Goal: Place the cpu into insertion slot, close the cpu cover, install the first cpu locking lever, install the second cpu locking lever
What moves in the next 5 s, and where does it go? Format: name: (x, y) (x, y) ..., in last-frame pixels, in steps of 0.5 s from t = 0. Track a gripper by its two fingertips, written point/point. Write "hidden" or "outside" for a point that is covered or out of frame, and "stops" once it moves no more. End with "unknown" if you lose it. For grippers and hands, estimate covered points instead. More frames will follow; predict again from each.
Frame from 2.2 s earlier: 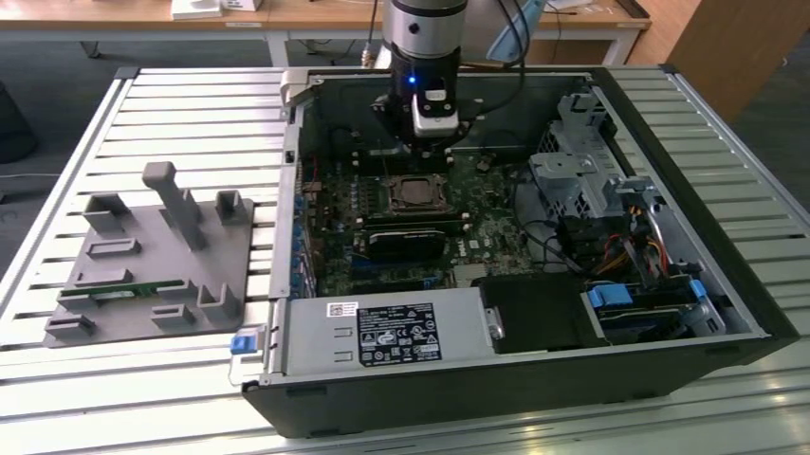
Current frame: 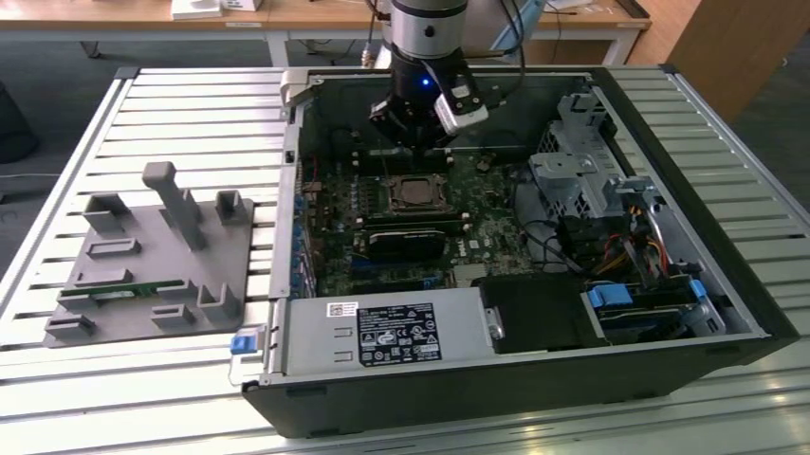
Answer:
gripper: (416, 174)/(415, 174) (416, 174)/(415, 174) (416, 174)/(415, 174) (416, 174)/(415, 174) (415, 174)/(414, 174) (410, 175)/(409, 175) (408, 175)/(408, 175) (405, 175)/(404, 175) (398, 175)/(397, 175) (389, 176)/(388, 176) (381, 176)/(380, 176)

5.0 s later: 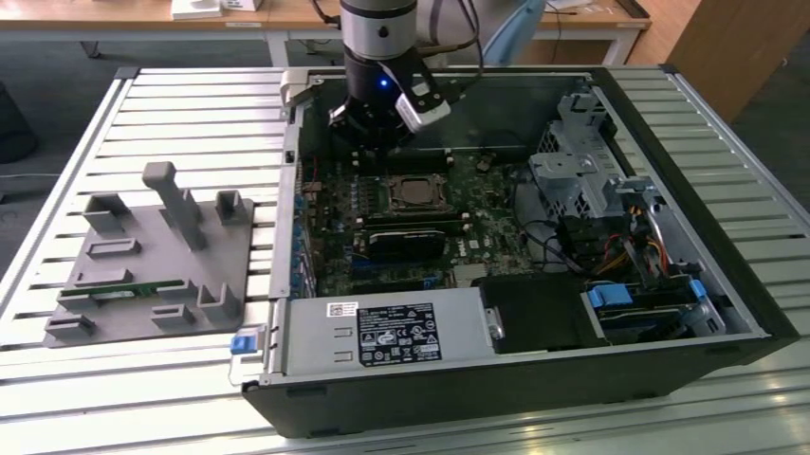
metal cpu locking lever: (385, 164) (385, 164) (385, 164) (385, 164) (385, 164) (385, 164) (389, 165) (395, 166) (400, 167) (406, 168) (409, 168)
gripper: (381, 176)/(380, 176) (375, 174)/(374, 174) (372, 170)/(371, 170) (371, 165)/(370, 166) (371, 163)/(370, 163) (373, 162)/(373, 162) (380, 161)/(380, 161) (389, 161)/(389, 161) (396, 160)/(396, 161) stops

